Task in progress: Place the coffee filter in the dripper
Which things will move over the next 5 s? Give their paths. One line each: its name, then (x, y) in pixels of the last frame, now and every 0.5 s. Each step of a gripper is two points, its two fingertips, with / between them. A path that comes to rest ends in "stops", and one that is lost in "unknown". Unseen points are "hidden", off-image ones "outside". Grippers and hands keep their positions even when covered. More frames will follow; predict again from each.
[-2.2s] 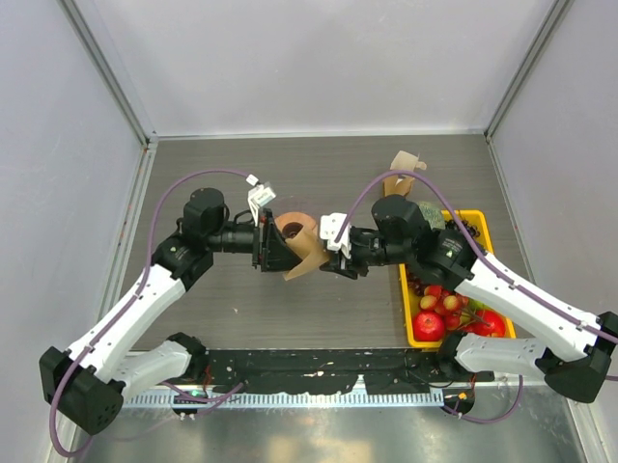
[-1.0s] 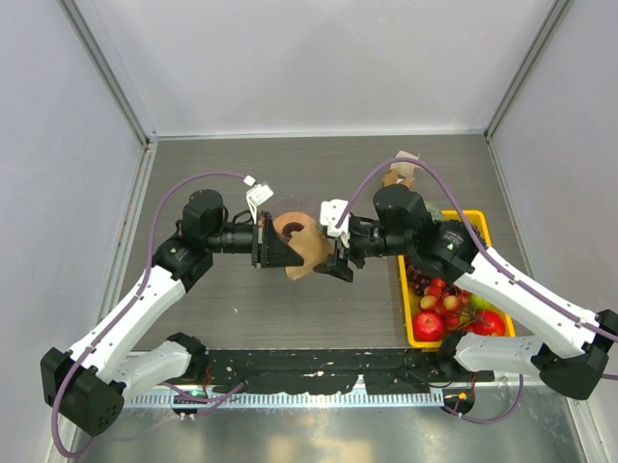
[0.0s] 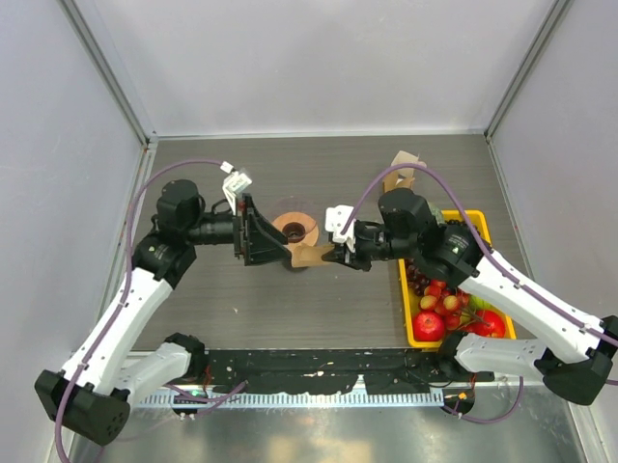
robot's left gripper: (288, 239)/(292, 253) (278, 234)/(284, 266) (293, 246)/(298, 275) (298, 262)/(299, 265) (300, 256)/(300, 256) (299, 246)/(299, 257) (295, 239)/(300, 265) (305, 250)/(306, 261) (303, 255)/(303, 255) stops
robot's right gripper: (323, 257)/(323, 253) (320, 263)/(320, 261) (311, 269)/(311, 268) (310, 268)/(310, 264) (324, 277)/(324, 253) (322, 267)/(322, 266) (320, 271)/(320, 270) (315, 275)/(315, 275) (316, 277)/(315, 254) (312, 246)/(312, 244) (314, 266)/(315, 242)

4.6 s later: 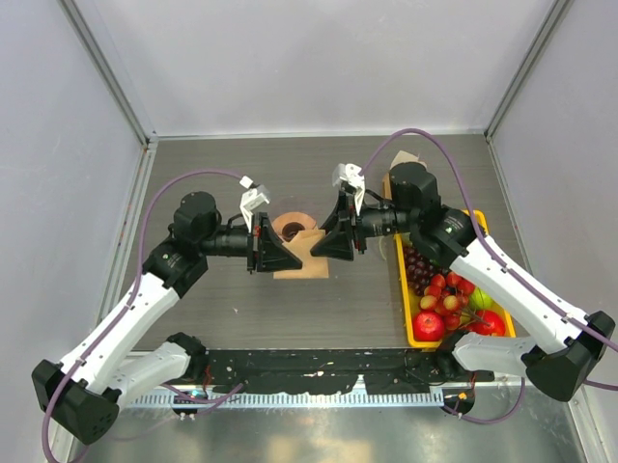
brown paper coffee filter: (304, 256) (303, 248) (304, 241) (304, 258) (300, 276) (300, 275) (300, 272) (302, 264) (304, 246) (304, 240) (301, 242)
robot's left gripper: (302, 262)/(302, 263) (302, 255)/(302, 255) (298, 246)/(300, 262) (272, 230)/(275, 251) (286, 249)/(288, 272) (270, 237)/(276, 259) (281, 246)/(284, 271) (297, 259)/(299, 265) (301, 246)/(301, 246) stops
robot's right gripper: (312, 251)/(313, 237) (316, 270)/(316, 254) (319, 269)/(319, 268) (326, 284)/(326, 283) (320, 290)/(320, 290) (325, 288)/(325, 287) (321, 286)/(321, 286) (320, 289)/(319, 287) (321, 270)/(328, 231) (319, 267)/(324, 231) (319, 257)/(322, 237)

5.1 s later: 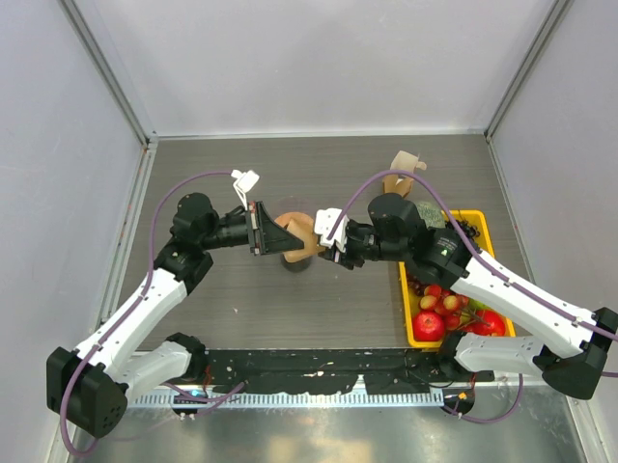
brown paper coffee filter: (300, 242) (302, 248) (305, 253) (305, 255) (305, 255) (306, 255) (309, 259) (305, 267) (300, 269) (303, 261) (306, 253)
robot's left gripper: (303, 242)/(303, 242) (264, 215)/(273, 236) (283, 247)/(292, 264) (294, 247)/(300, 252) (297, 254)/(298, 254) (297, 254)/(298, 254) (273, 238)/(283, 244) (282, 242)/(285, 276) (296, 267)/(297, 271) (299, 261)/(299, 261) (301, 256)/(301, 257)
robot's right gripper: (320, 254)/(322, 239) (324, 259)/(324, 255) (320, 264)/(320, 259) (319, 268)/(320, 264) (321, 271)/(322, 256) (320, 272)/(322, 251) (323, 260)/(323, 259) (316, 273)/(316, 272) (309, 275)/(309, 275) (322, 283)/(320, 259) (320, 274)/(320, 273)

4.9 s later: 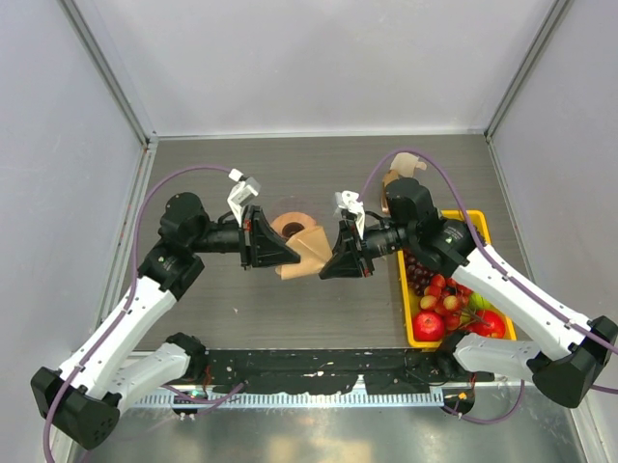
brown paper coffee filter: (306, 254) (304, 249) (302, 247) (305, 254) (307, 274) (306, 279) (305, 266) (304, 249) (302, 241) stops
robot's left gripper: (301, 256)/(301, 257) (295, 244)/(298, 268) (300, 257)/(301, 263) (293, 253)/(296, 269) (282, 246)/(284, 262) (298, 264)/(299, 275) (301, 270)/(301, 270) (298, 248)/(298, 248) stops
robot's right gripper: (320, 275)/(320, 273) (319, 275)/(319, 274) (314, 270)/(314, 270) (319, 274)/(319, 273) (327, 294)/(327, 293) (324, 298)/(324, 297) (321, 299)/(315, 270) (322, 276)/(327, 235) (317, 264)/(322, 231) (314, 260)/(320, 225) (314, 251)/(316, 238)

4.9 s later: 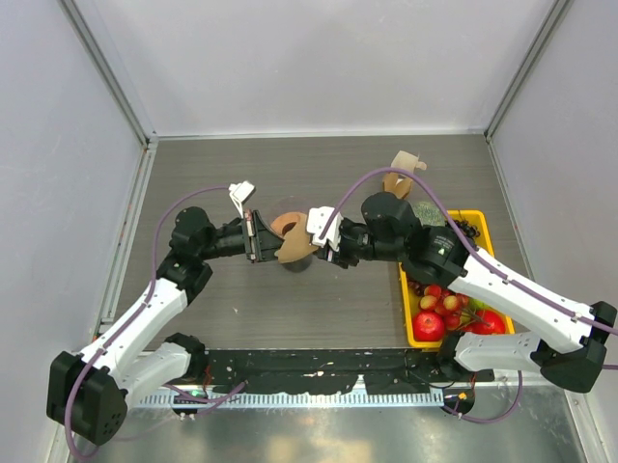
brown paper coffee filter: (297, 242) (299, 242) (305, 253) (307, 265) (308, 251) (306, 230) (308, 234) (309, 240) (308, 242) (310, 249) (309, 250)
robot's left gripper: (299, 250)/(299, 249) (292, 245)/(294, 245) (280, 239)/(281, 259) (280, 240)/(283, 281) (278, 250)/(287, 272) (276, 213)/(279, 238) (275, 223)/(275, 240) (296, 239)/(294, 255) (299, 255)/(299, 255) (298, 265)/(298, 265) (293, 274)/(293, 274)
robot's right gripper: (314, 252)/(317, 237) (319, 248)/(319, 245) (322, 262)/(322, 259) (320, 279)/(320, 278) (322, 266)/(322, 265) (312, 238)/(312, 238) (322, 259)/(321, 257) (318, 263)/(317, 261) (317, 266)/(311, 257) (321, 260)/(315, 246) (318, 252)/(318, 251)

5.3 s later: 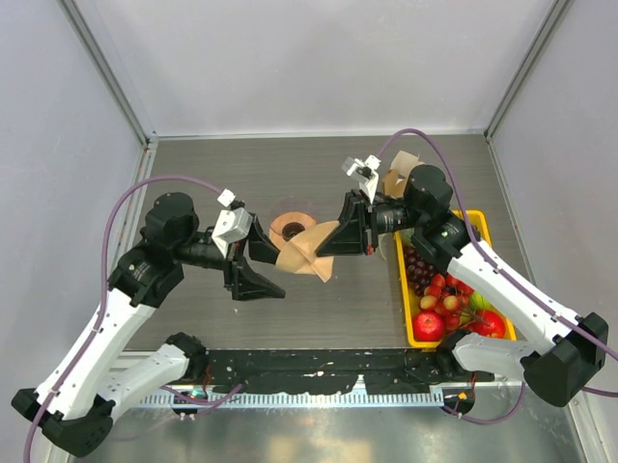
brown paper coffee filter: (308, 252) (305, 254) (304, 252) (301, 251) (295, 242) (294, 238) (293, 239) (294, 240) (291, 207) (284, 195) hidden
robot's left gripper: (292, 264)/(286, 293) (303, 265)/(300, 285) (308, 269)/(305, 289) (304, 281)/(303, 282) (298, 263)/(298, 264) (301, 261)/(301, 262) (302, 261)/(302, 262) (297, 250)/(299, 268) (290, 228)/(290, 229) (280, 212)/(280, 214) (289, 207)/(286, 235)
robot's right gripper: (317, 252)/(316, 252) (312, 258)/(312, 257) (309, 256)/(309, 255) (313, 264)/(308, 252) (318, 268)/(319, 245) (315, 273)/(315, 252) (313, 261)/(313, 259) (317, 260)/(317, 260) (324, 252)/(333, 223) (338, 226)/(355, 202) (342, 224)/(359, 201)

